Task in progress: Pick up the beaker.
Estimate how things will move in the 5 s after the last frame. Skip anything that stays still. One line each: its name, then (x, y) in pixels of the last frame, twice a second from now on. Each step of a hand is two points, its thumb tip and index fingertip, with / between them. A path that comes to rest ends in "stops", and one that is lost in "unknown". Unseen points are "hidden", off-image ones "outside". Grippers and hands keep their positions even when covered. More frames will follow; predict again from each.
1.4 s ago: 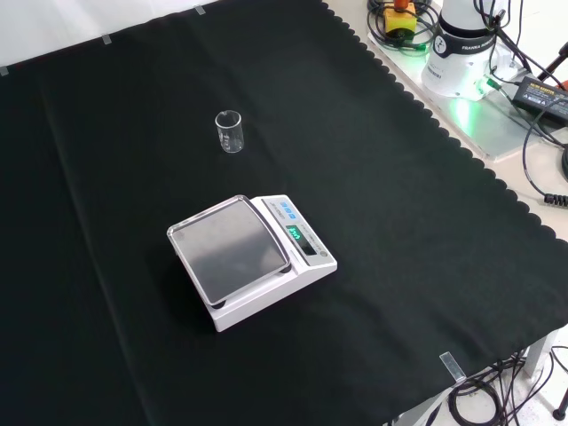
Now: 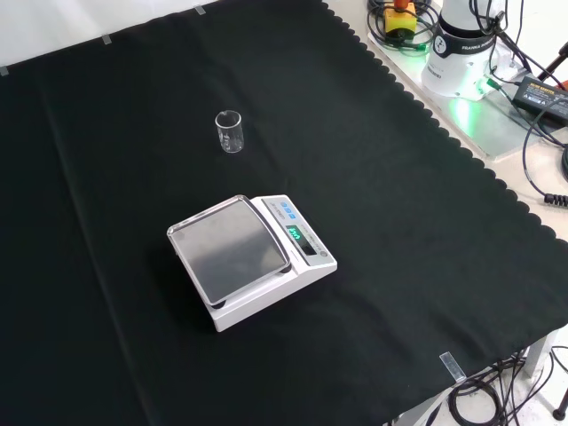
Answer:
white and black robot hand: outside outside (250, 27)/(180, 12) (250, 62)/(186, 48) (254, 88)/(189, 75) (248, 107)/(188, 93) (243, 122)/(187, 110) (243, 133)/(189, 121) (243, 135)/(194, 121) (242, 136)/(208, 125) (239, 139)/(213, 128)

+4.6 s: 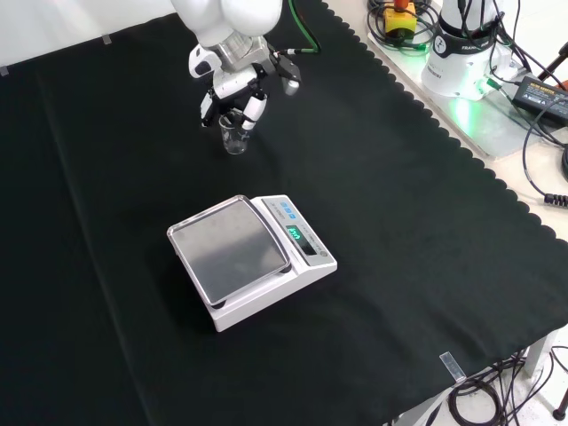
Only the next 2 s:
clear glass beaker: (233, 133) (234, 134) (231, 121) (231, 101) (231, 81)
white and black robot hand: (241, 137)/(211, 126) (239, 139)/(214, 129) (237, 124)/(209, 113) (239, 103)/(208, 93) (242, 80)/(208, 72)

